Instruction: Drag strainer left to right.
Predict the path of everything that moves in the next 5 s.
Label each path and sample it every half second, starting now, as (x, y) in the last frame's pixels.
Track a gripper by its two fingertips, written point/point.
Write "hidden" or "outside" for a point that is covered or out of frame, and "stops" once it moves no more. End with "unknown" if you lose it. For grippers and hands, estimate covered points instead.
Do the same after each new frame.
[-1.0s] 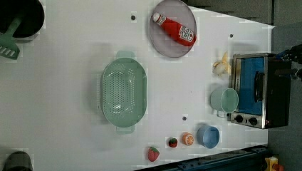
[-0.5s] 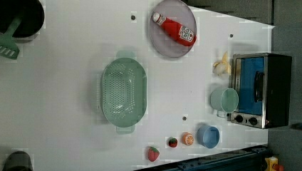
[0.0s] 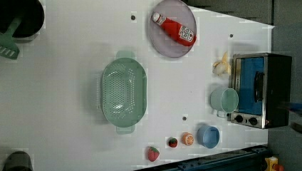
green oval strainer: (124, 92) (124, 92) (124, 92) (124, 92) (126, 93) (133, 92) (150, 92) (165, 92) (182, 93) (190, 94) (197, 94)
black robot gripper: (278, 105)/(290, 125) (199, 97)/(214, 117) (146, 88)/(160, 110) (130, 85)/(138, 108) (130, 86)/(135, 108) (140, 83)/(143, 105) (156, 82)/(158, 103) (169, 82)/(170, 102) (183, 83)/(184, 102) (191, 84)/(194, 103) (198, 85)/(203, 103)

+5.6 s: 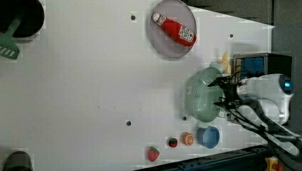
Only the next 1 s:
black robot gripper: (207, 86)/(213, 103) (247, 88)/(256, 107) (283, 89)/(295, 110)

